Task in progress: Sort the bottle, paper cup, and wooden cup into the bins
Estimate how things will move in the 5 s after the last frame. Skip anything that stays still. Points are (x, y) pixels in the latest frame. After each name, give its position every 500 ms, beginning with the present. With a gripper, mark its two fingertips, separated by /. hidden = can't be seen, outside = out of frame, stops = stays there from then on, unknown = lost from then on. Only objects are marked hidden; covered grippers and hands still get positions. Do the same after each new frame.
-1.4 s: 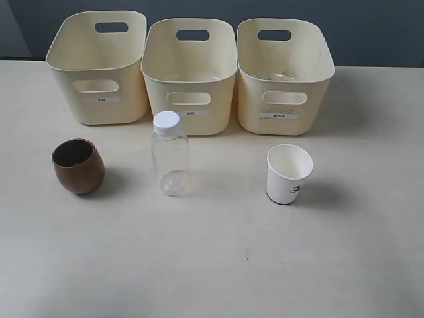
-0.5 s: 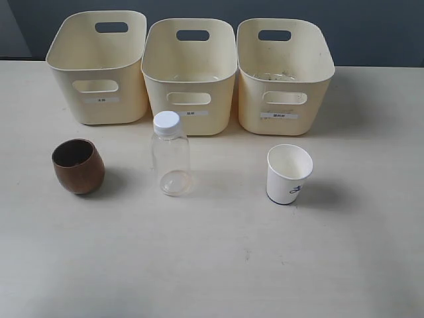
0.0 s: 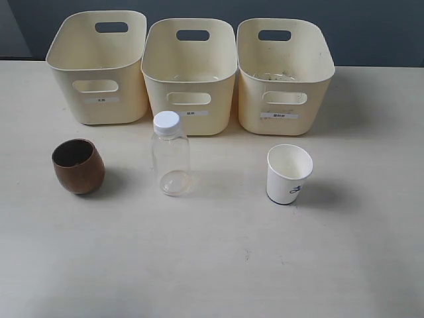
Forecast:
robot's right gripper: outside outside outside outside (315, 25)/(315, 25) (205, 67)/(205, 67) (169, 99)/(195, 76) (159, 108)/(196, 86) (146, 117)/(185, 95) (146, 116)/(185, 94) (148, 129)/(186, 106)

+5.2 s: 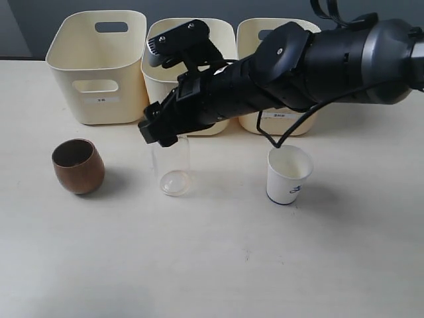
clear plastic bottle with white cap: (171, 155) (172, 155) (172, 155) (205, 86) (253, 9) (283, 41) (266, 50) (266, 64) (267, 67) (268, 66) (269, 63)
robot's right gripper: (144, 129)/(181, 105) (145, 135)/(181, 111) (153, 129)/(175, 113) (138, 1)/outside outside (275, 6)/outside (252, 23)/(276, 14) (256, 45)/(278, 39) (256, 51)/(277, 45) (253, 56)/(280, 48) (247, 52)/(275, 44)

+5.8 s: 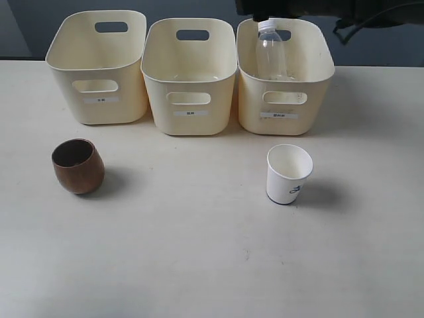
clear plastic bottle with white cap: (272, 58) (267, 59) (263, 61) stops
robot's right gripper: outside outside (278, 73)/(306, 50) (262, 124)/(286, 96) (267, 175)/(288, 147) (265, 203)/(285, 177) (265, 202)/(283, 178) (265, 209)/(283, 185) (270, 177)/(289, 151) (271, 185)/(288, 159) (266, 188)/(282, 164)

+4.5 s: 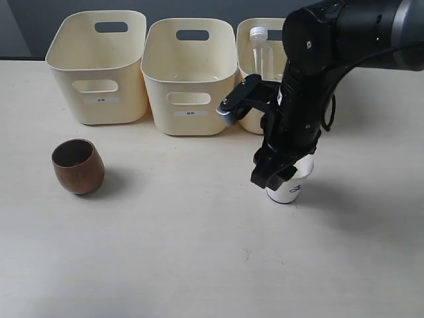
white paper cup: (289, 174) (290, 174) (277, 100) (242, 36) (205, 4) (193, 8) (200, 78) (201, 82) (201, 85) stops
robot's right gripper: (271, 185)/(288, 159) (266, 188)/(282, 164) (274, 148)/(275, 147) (244, 10)/(245, 9) outside (192, 36)/(193, 36) (198, 73)/(199, 73) (192, 80)/(202, 67) (185, 63)/(197, 50) (131, 54)/(143, 35) (78, 106)/(95, 74)

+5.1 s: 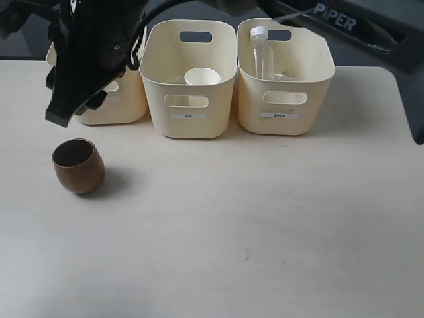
brown wooden cup: (78, 166) (78, 166) (78, 166) (79, 166) (82, 164) (78, 151) (49, 94) hidden hidden hidden hidden
robot's right gripper: (69, 111)/(86, 79) (62, 159)/(70, 125) (67, 170)/(71, 140) (67, 172)/(70, 142) (76, 186)/(78, 158) (76, 173)/(76, 169) (42, 118)/(42, 113) (18, 63)/(20, 58) outside (80, 28)/(83, 25) (101, 55)/(104, 53)

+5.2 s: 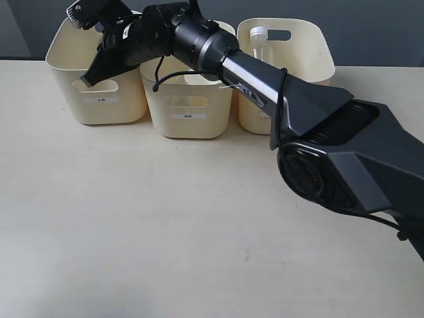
robot's right gripper: (102, 58)/(105, 56) (99, 62)/(108, 54) (99, 62)/(109, 54) (91, 43)/(102, 34) (62, 35)/(62, 35) (16, 22)/(16, 22) outside stops

